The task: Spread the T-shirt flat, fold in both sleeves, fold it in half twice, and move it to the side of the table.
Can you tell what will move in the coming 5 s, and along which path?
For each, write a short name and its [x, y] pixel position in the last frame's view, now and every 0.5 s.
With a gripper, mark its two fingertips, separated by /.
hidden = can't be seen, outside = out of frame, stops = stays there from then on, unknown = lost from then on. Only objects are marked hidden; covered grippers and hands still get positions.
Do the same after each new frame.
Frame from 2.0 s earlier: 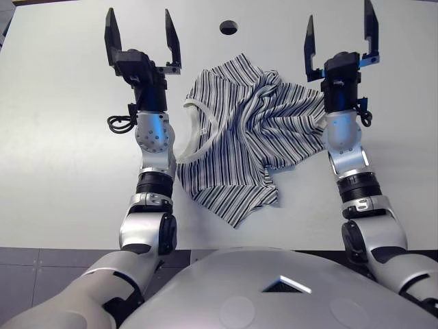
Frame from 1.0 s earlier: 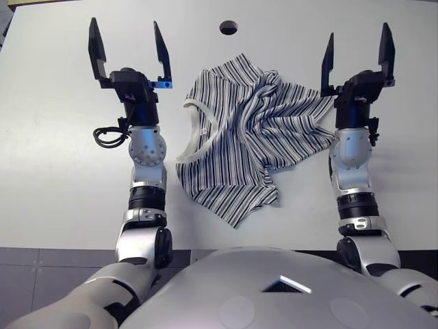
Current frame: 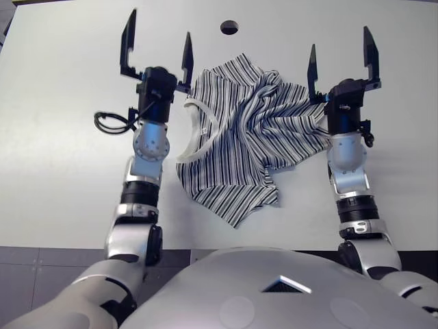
black and white striped T-shirt: [244, 137] [242, 136] [233, 151] [237, 162] [252, 166] [255, 166] [255, 164] [255, 163] [244, 155] [219, 141] [217, 141]
left gripper: [136, 9]/[189, 32] [206, 49]/[212, 81] [171, 104]/[181, 134] [175, 42]/[191, 88] [265, 29]/[261, 71] [270, 49]/[261, 85] [177, 50]/[185, 82] [220, 55]/[220, 87] [244, 49]/[240, 83] [187, 36]/[198, 66] [106, 23]/[138, 49]
right gripper: [313, 44]/[365, 26] [275, 91]/[319, 49] [235, 169]/[239, 137] [257, 202]/[247, 180] [258, 195]/[248, 169] [241, 205]/[236, 174] [236, 175]/[241, 137] [233, 165]/[240, 124] [229, 174]/[235, 133] [236, 167]/[241, 129] [253, 176]/[255, 145]

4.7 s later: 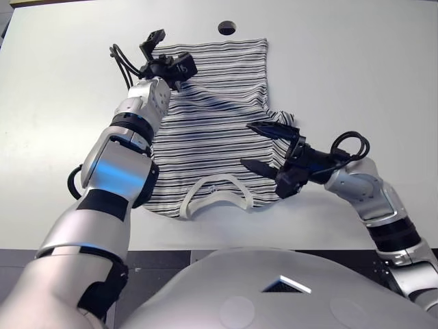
black and white striped T-shirt: [208, 136] [223, 145] [231, 151] [231, 151] [231, 151] [231, 151] [231, 151] [232, 151] stops
left gripper: [164, 31]/[182, 59] [67, 18]/[109, 42] [53, 70]/[93, 94] [125, 161]/[139, 190] [132, 158]/[140, 187] [130, 159]/[135, 180] [133, 168]/[135, 177] [143, 167]/[144, 170] [171, 163]/[172, 166] [194, 167]/[196, 173] [191, 135]/[200, 152]
right gripper: [240, 161]/[246, 125] [262, 185]/[260, 158] [271, 174]/[272, 143] [262, 136]/[274, 92] [260, 141]/[268, 98] [263, 146]/[273, 105] [266, 148]/[277, 105] [268, 147]/[281, 104] [270, 147]/[283, 104] [282, 144]/[297, 102] [317, 169]/[328, 132]

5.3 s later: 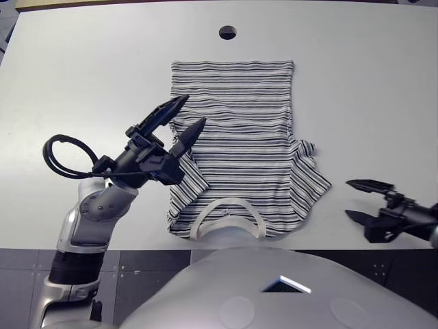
left gripper: [189, 95]/[206, 118] [165, 73]/[186, 97] [163, 72]/[184, 96] [164, 78]/[185, 101] [166, 82]/[188, 104] [174, 90]/[192, 112] [157, 99]/[175, 120] [137, 148]/[150, 168] [169, 199]/[169, 222] [185, 204]/[181, 225] [186, 212]/[185, 217]
right gripper: [345, 210]/[346, 182] [321, 193]/[322, 164] [323, 185]/[323, 170] [323, 180]/[323, 178] [322, 158]/[322, 155] [281, 170]/[281, 167] [276, 171]/[280, 154] [306, 185]/[311, 153] [306, 220]/[296, 195] [295, 223]/[287, 204] [288, 212]/[286, 208]

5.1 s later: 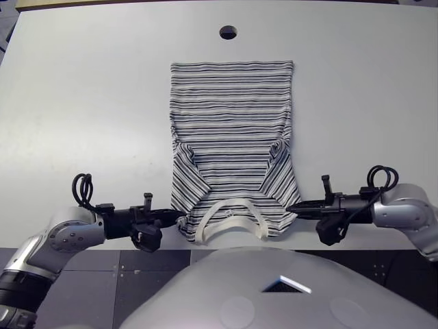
black and white striped T-shirt: [233, 149] [235, 130] [236, 95] [236, 85] [236, 82] [237, 81] [241, 84] [244, 87] [237, 122] [225, 148] [227, 144]
left gripper: [186, 213]/[185, 216] [191, 160]/[192, 163] [185, 80]/[187, 82] [182, 60]/[184, 62] [175, 44]/[189, 53] [142, 50]/[174, 58] [104, 76]/[145, 74] [88, 79]/[130, 71] [51, 80]/[100, 68] [26, 78]/[80, 65] [35, 62]/[95, 58]
right gripper: [287, 210]/[286, 208] [294, 161]/[295, 159] [289, 69]/[292, 66] [292, 45]/[295, 42] [285, 45]/[299, 31] [263, 77]/[282, 45] [263, 93]/[279, 49] [283, 97]/[294, 56] [251, 161]/[244, 135] [208, 167]/[198, 127] [218, 122]/[218, 77]

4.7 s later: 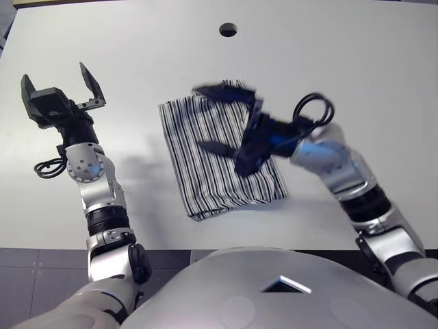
black and white striped T-shirt: [221, 150] [231, 140] [238, 142] [240, 143] [240, 144] [240, 146] [239, 145] [237, 150] [237, 132] [236, 118] [236, 110]
left gripper: [25, 74]/[80, 62] [42, 54]/[105, 55] [105, 74]/[148, 104] [170, 144]/[175, 171] [199, 175]/[195, 192] [202, 189]/[200, 195] [203, 191]/[201, 194] [207, 199]/[205, 202] [192, 139]/[194, 143] [185, 106]/[193, 116] [161, 85]/[181, 94]
right gripper: [196, 143]/[193, 90] [233, 108]/[235, 69] [263, 84]/[287, 37] [289, 172]/[291, 138] [286, 196]/[276, 169] [282, 195]/[271, 177] [278, 192]/[272, 183] [273, 199]/[272, 197] [269, 125]/[270, 122] [269, 101]/[274, 89] [264, 73]/[278, 52]

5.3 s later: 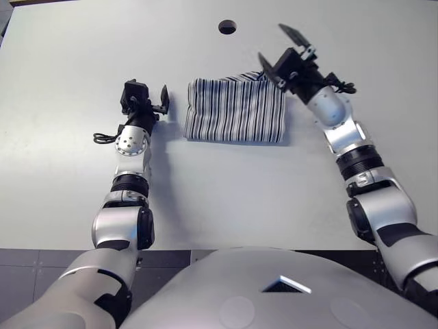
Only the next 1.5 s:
black and white striped T-shirt: [236, 110] [264, 89] [390, 96] [408, 103]
left gripper: [131, 83]/[165, 85] [119, 86]/[153, 79] [104, 85]/[141, 72] [122, 82]/[166, 74]
right gripper: [259, 53]/[279, 24] [255, 80]/[285, 60] [394, 79]/[420, 66] [342, 76]/[375, 65]

